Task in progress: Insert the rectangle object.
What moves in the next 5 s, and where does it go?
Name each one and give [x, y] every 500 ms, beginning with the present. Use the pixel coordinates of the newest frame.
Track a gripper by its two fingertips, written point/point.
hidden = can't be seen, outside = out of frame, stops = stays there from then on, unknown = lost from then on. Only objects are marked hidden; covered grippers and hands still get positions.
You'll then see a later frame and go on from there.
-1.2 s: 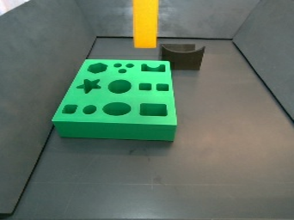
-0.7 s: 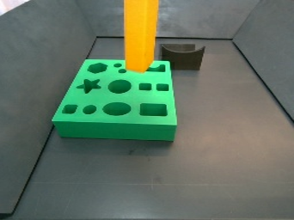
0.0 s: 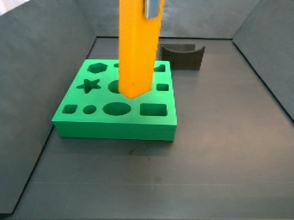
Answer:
orange rectangular block: [140, 42] [141, 46] [148, 48] [153, 55] [161, 64] [159, 69] [156, 69] [157, 71] [158, 73] [162, 72] [163, 71]
gripper: [153, 19]/[134, 12] [149, 24]/[138, 16] [152, 25]/[148, 17] [157, 34]/[156, 25] [162, 52]/[161, 41] [165, 54]/[164, 43] [154, 54]/[154, 43] [159, 58]/[157, 47] [164, 59]/[162, 48] [169, 60]/[168, 49] [171, 56]/[171, 46]

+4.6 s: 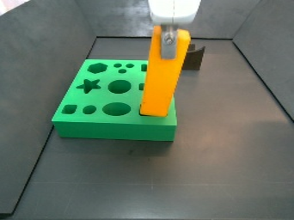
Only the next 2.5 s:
orange rectangular block: [163, 72] [164, 71] [164, 74] [164, 77] [167, 81] [160, 85]
gripper: [170, 58]/[169, 47] [170, 56]/[170, 46] [163, 58]/[163, 48] [170, 60]/[169, 50] [176, 68]/[175, 58] [162, 80]/[162, 67]

